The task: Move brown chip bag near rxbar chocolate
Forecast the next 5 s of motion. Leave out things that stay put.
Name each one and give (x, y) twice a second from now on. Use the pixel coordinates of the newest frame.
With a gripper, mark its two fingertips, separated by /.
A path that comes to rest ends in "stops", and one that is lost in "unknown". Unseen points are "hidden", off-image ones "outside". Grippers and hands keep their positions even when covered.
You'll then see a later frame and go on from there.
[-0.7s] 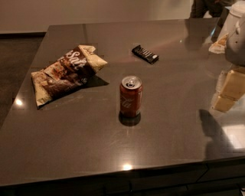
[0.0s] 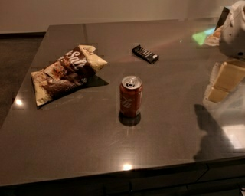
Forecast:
robot gripper: (207, 103)/(205, 42) (187, 89)/(187, 32) (168, 78)/(170, 26) (149, 69)/(154, 21) (133, 65)/(139, 20) (119, 66)/(126, 24) (112, 72)/(118, 30) (105, 74)/(111, 34) (98, 74)/(104, 36) (93, 76)/(97, 39) (90, 76)/(94, 44)

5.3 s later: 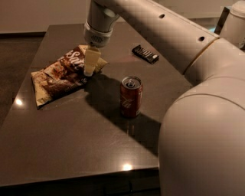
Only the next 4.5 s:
brown chip bag: (67, 74) (69, 71) (72, 68) (78, 64) (89, 60) (99, 57) (105, 56) (111, 54) (114, 51) (116, 51)
robot gripper: (88, 75)/(92, 47) (90, 69)/(93, 49) (92, 62)/(94, 50) (96, 57)/(98, 50) (107, 53)/(108, 46) (116, 50)/(117, 43) (122, 51)/(124, 44) (127, 48)/(129, 42) (131, 46)/(132, 39) (132, 45)/(133, 39)

